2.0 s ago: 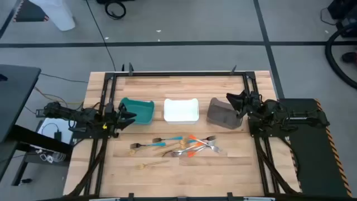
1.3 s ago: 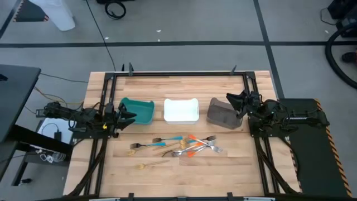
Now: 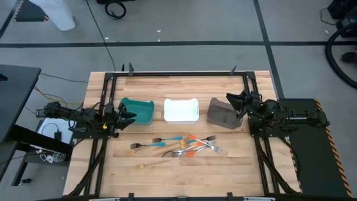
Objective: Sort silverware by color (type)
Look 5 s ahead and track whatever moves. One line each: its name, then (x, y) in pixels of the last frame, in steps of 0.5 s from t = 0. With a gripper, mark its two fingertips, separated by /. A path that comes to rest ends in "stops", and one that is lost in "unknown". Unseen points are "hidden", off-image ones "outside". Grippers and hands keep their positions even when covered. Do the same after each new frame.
robot's left gripper: (137, 115)/(136, 120) (136, 114)/(135, 119) (132, 108)/(130, 112) (135, 110)/(134, 115) (139, 101)/(140, 106) (145, 105)/(146, 109) (147, 107)/(148, 111) (149, 111)/(150, 116) (152, 118)/(153, 124) (152, 121)/(153, 127) (153, 123)/(154, 129)
robot's right gripper: (226, 95)/(227, 93) (228, 92)/(229, 89) (229, 89)/(230, 88) (222, 94)/(223, 92) (210, 103)/(211, 101) (190, 111)/(191, 108) (178, 121)/(179, 118) (177, 128)/(178, 125) (178, 131)/(179, 127) (179, 134)/(180, 131) (178, 139)/(179, 136)

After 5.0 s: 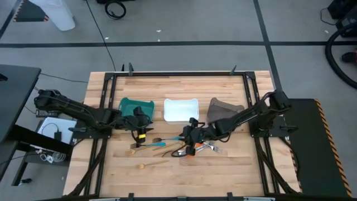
robot's left gripper: (153, 123)/(154, 129) (154, 130)/(154, 136) (150, 144)/(149, 150) (148, 149)/(147, 155) (149, 149)/(149, 155) (157, 138)/(157, 144) (160, 136)/(160, 142) (159, 136)/(160, 142) (152, 137)/(153, 143) (153, 137)/(154, 142) (159, 137)/(159, 144)
robot's right gripper: (178, 139)/(179, 136) (177, 144)/(178, 140) (179, 148)/(180, 144) (179, 148)/(180, 145) (181, 148)/(182, 145) (179, 148)/(180, 144) (182, 148)/(182, 145) (174, 147)/(174, 143) (167, 141)/(167, 138) (167, 140)/(168, 137) (169, 140)/(169, 139)

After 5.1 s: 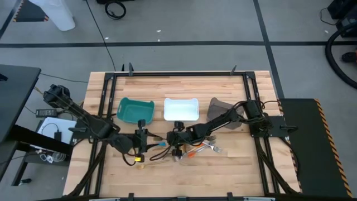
dark fork with blue handle: (168, 139) (170, 135) (173, 127) (179, 120) (181, 113) (182, 112) stops
robot's left gripper: (160, 137)/(160, 144) (157, 129)/(158, 136) (157, 128)/(158, 134) (158, 129)/(159, 135) (158, 129)/(159, 135) (158, 129)/(159, 135) (158, 129)/(158, 135) (158, 132)/(158, 138) (160, 141)/(159, 148) (157, 147)/(156, 153) (158, 146)/(158, 152)
robot's right gripper: (169, 141)/(169, 140) (170, 133)/(170, 132) (172, 128)/(172, 127) (179, 119)/(179, 118) (180, 113)/(180, 112) (181, 113)/(182, 111) (179, 113)/(181, 110) (170, 130)/(170, 126) (170, 143)/(170, 139) (173, 151)/(174, 148) (178, 152)/(178, 148)

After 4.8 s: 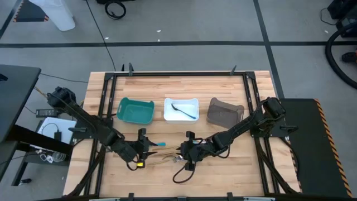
dark fork with blue handle: (181, 157) (181, 157) (181, 157) (181, 157) (180, 157) (180, 157) (179, 153) (177, 149) (181, 142) (182, 127) (175, 117)
robot's right gripper: (176, 153)/(176, 149) (179, 154)/(180, 150) (183, 159)/(183, 156) (184, 161)/(184, 156) (185, 159)/(185, 155) (186, 157)/(187, 156) (186, 152)/(186, 152) (185, 149)/(185, 148) (188, 141)/(188, 141) (189, 128)/(189, 128) (181, 118)/(181, 118)

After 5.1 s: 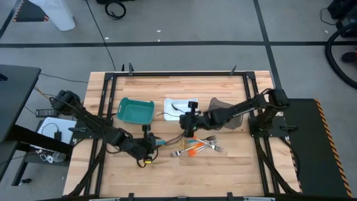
dark fork with blue handle: (173, 116) (179, 108) (181, 107) (183, 106) (183, 107) stops
robot's left gripper: (161, 138)/(161, 144) (156, 127)/(157, 133) (150, 105)/(152, 111) (154, 111)/(155, 116) (154, 125)/(155, 131) (153, 132)/(154, 137) (152, 134)/(153, 140) (152, 137)/(153, 143) stops
robot's right gripper: (180, 116)/(181, 115) (185, 111)/(185, 111) (188, 106)/(188, 106) (189, 108)/(189, 107) (188, 113)/(189, 109) (183, 109)/(185, 105) (176, 131)/(177, 126) (176, 141)/(177, 135) stops

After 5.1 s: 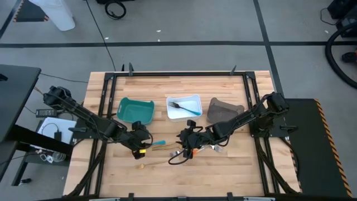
robot's left gripper: (150, 139)/(151, 145) (149, 139)/(150, 144) (149, 142)/(150, 148) (150, 150)/(151, 155) (151, 156)/(152, 161) (151, 159)/(153, 165) (151, 160)/(152, 165) (149, 160)/(150, 165) (148, 162)/(149, 167) (147, 162)/(148, 165) (146, 162)/(146, 162)
robot's right gripper: (176, 142)/(177, 137) (180, 143)/(181, 138) (182, 147)/(183, 142) (183, 144)/(184, 139) stops

